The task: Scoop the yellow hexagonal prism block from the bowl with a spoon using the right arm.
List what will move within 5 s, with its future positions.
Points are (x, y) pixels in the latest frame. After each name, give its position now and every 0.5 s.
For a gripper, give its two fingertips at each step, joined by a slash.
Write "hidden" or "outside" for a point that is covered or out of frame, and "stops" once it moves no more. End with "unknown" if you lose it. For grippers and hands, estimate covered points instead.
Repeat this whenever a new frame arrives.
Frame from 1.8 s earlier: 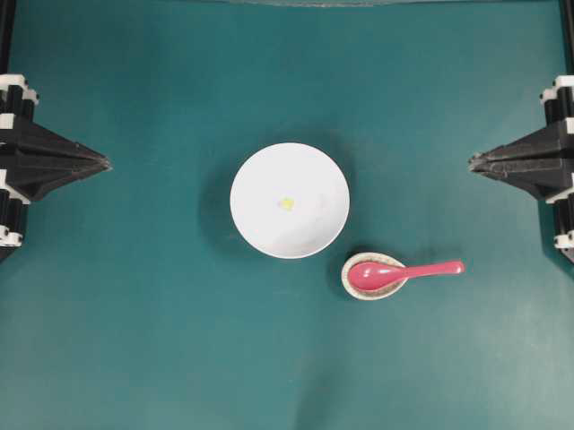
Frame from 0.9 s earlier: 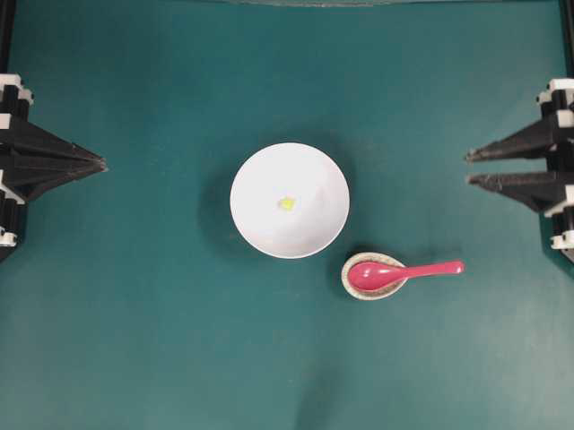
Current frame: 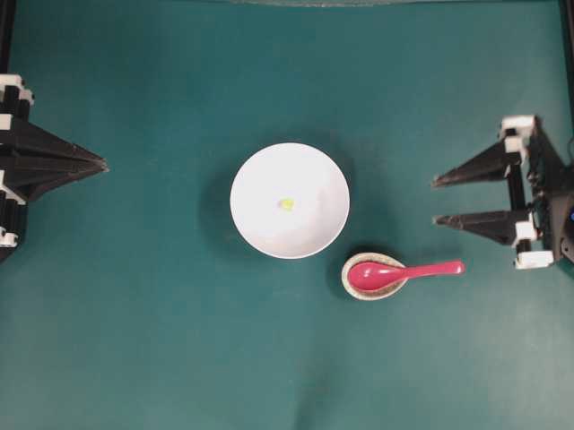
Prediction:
red plastic spoon: (402, 273) (402, 273) (402, 273) (402, 273) (402, 273) (402, 273) (402, 273) (401, 272) (401, 272) (391, 260) (373, 234)
robot's right gripper: (438, 231)/(432, 171) (430, 265)/(422, 211) (418, 280)/(411, 229) (412, 294)/(405, 243) (412, 288)/(407, 239) (413, 290)/(408, 242) (414, 287)/(410, 244) (416, 285)/(412, 244) (416, 280)/(413, 250) (417, 282)/(412, 251) (392, 250)/(392, 220)

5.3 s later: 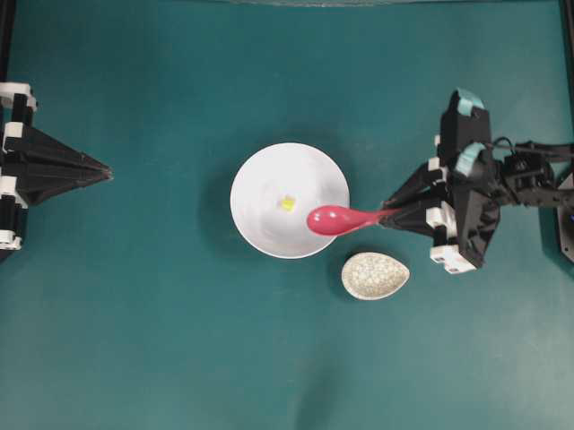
red plastic spoon: (361, 218) (346, 199) (336, 195) (331, 197) (327, 199) (315, 202) (304, 201) (295, 199) (292, 198) (297, 198) (298, 186)
yellow hexagonal block: (287, 204) (287, 204) (287, 204) (287, 204) (286, 204) (276, 206) (265, 205) (255, 203) (261, 199) (263, 198) (266, 184)
robot's right gripper: (377, 230)/(380, 201) (361, 209)/(368, 182) (339, 212)/(347, 186) (343, 207)/(353, 182) (336, 210)/(346, 185) (323, 213)/(333, 188) (310, 212)/(320, 186) (295, 205)/(305, 180) (294, 205)/(304, 179) (303, 210)/(312, 183) (313, 197)/(320, 170)

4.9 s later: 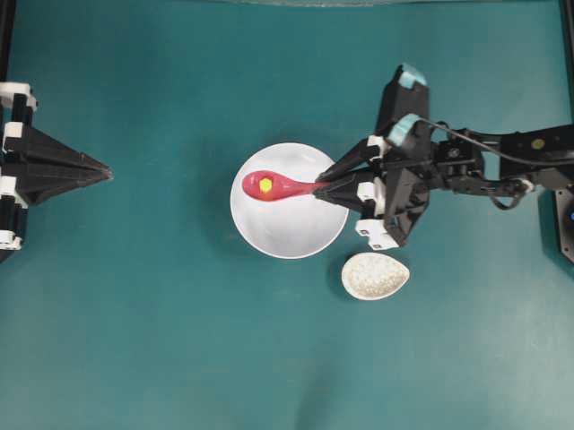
red plastic spoon: (297, 187) (301, 182) (305, 177) (312, 174) (314, 163) stops
yellow hexagonal block: (265, 185) (269, 180) (272, 174) (282, 175) (283, 164) stops
robot's right gripper: (310, 199)/(318, 172) (315, 193)/(321, 163) (323, 190)/(328, 159) (335, 188)/(339, 155) (335, 180)/(339, 147) (336, 177)/(341, 144) stops

